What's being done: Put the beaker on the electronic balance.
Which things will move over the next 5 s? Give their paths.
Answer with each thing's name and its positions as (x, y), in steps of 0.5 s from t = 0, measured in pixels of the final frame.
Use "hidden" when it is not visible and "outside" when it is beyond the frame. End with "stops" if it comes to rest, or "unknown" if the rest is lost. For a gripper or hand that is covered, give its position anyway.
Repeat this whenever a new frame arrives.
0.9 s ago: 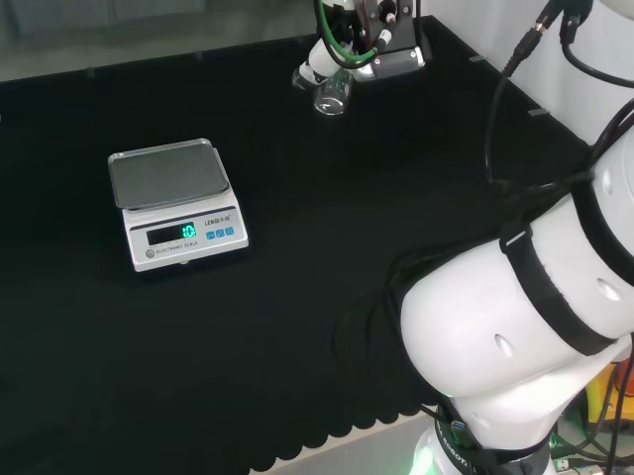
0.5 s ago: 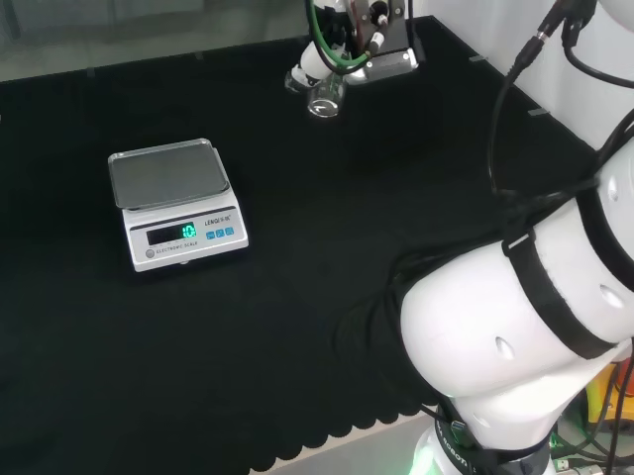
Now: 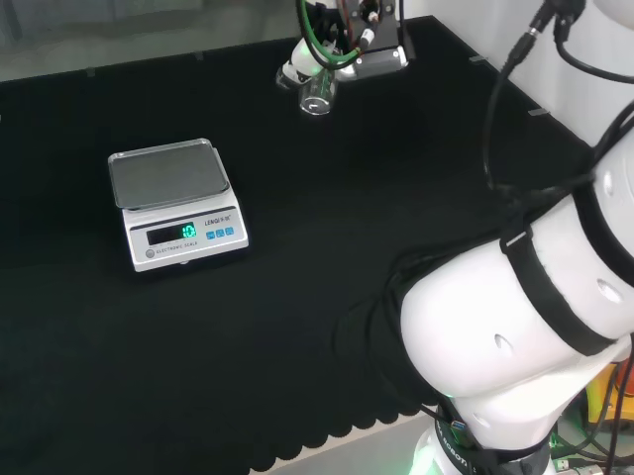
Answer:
clear glass beaker: (319, 91) (311, 95) (271, 85) (218, 93) (155, 113) (159, 126) (164, 139) (163, 151) (160, 163) (172, 164) (171, 158)
robot's hand: (301, 74) (293, 84) (266, 72) (188, 79) (136, 105) (146, 124) (149, 132) (146, 148) (141, 155) (156, 156) (147, 145)

